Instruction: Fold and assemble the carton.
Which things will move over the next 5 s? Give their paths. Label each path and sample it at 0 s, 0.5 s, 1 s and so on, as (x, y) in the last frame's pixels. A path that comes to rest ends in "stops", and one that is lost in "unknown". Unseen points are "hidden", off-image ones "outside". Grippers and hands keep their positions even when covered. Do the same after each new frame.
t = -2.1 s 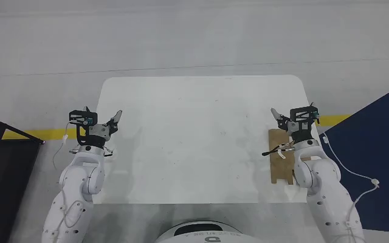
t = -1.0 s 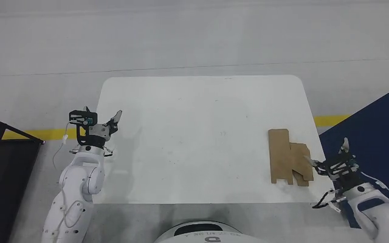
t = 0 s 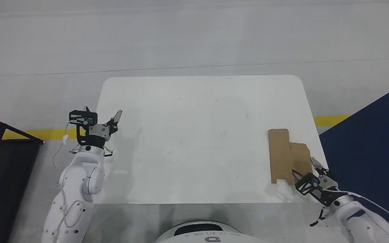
brown cardboard carton: (289, 158) (289, 157) (289, 153) (309, 123) (298, 114) (251, 108) (229, 102) (238, 88) (266, 82) (263, 90) (260, 98)
robot's right gripper: (306, 168) (304, 165) (299, 164) (320, 141) (328, 137) (279, 131) (247, 115) (247, 107) (267, 107) (269, 112) (278, 124)

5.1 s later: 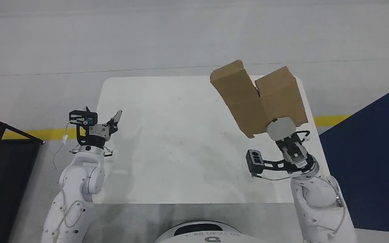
brown cardboard carton: (260, 100) (247, 103) (235, 106) (226, 108) (227, 111) (211, 120) (205, 122) (201, 124) (197, 125) (193, 128) (192, 135)
robot's left gripper: (105, 113) (105, 113) (105, 113) (133, 117) (143, 118) (164, 123) (180, 127) (186, 130) (186, 130) (184, 135) (180, 145)
robot's right gripper: (276, 125) (259, 109) (259, 109) (235, 127) (239, 124) (221, 133) (215, 135) (211, 139) (212, 137) (242, 115) (207, 121)

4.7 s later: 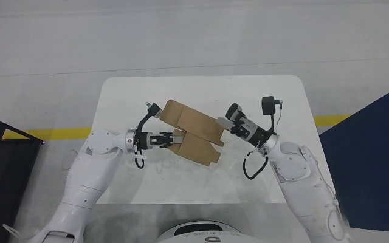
brown cardboard carton: (193, 132) (191, 137) (185, 138) (178, 137) (187, 126) (191, 129) (191, 136) (199, 126) (208, 111) stops
robot's left gripper: (182, 140) (178, 138) (178, 130) (180, 125) (178, 118) (179, 128) (179, 133) (177, 126) (146, 93) (180, 109) (184, 114)
robot's right gripper: (225, 114) (205, 127) (203, 141) (190, 148) (204, 122) (205, 100) (197, 115) (201, 117) (224, 104) (217, 106) (226, 96)

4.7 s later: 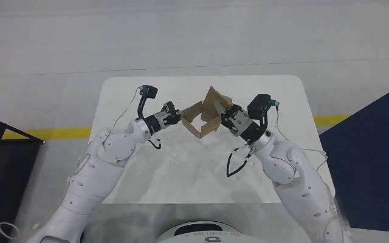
brown cardboard carton: (205, 114) (211, 114) (217, 114) (227, 111) (242, 105) (238, 104) (232, 102) (232, 98) (234, 94) (244, 91) (243, 93)
robot's left gripper: (181, 110) (185, 116) (194, 119) (203, 121) (170, 112) (153, 110) (153, 110) (153, 110) (172, 108) (177, 106) (186, 93)
robot's right gripper: (219, 103) (225, 99) (222, 103) (219, 104) (262, 96) (260, 96) (243, 103) (239, 106) (225, 122) (236, 116) (237, 116)

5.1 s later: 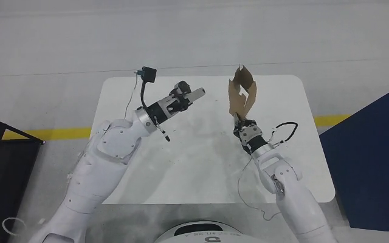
brown cardboard carton: (243, 94) (241, 95) (240, 97) (242, 96) (246, 95) (247, 95) (238, 102) (232, 111) (230, 117) (242, 104) (247, 97)
robot's left gripper: (192, 91) (220, 88) (225, 85) (223, 84) (219, 82) (213, 79) (205, 79) (224, 95) (222, 94) (204, 87) (204, 99)
robot's right gripper: (237, 117) (236, 122) (237, 121) (241, 120) (245, 120) (248, 120) (234, 130) (230, 132) (235, 130) (239, 128) (242, 124)

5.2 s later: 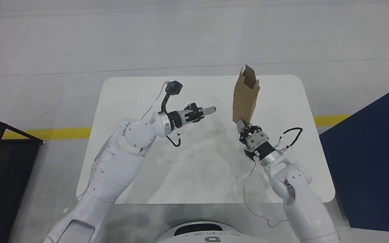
robot's left gripper: (204, 110) (200, 98) (213, 82) (225, 85) (230, 84) (227, 80) (234, 83) (233, 84) (229, 81) (227, 80) (228, 85)

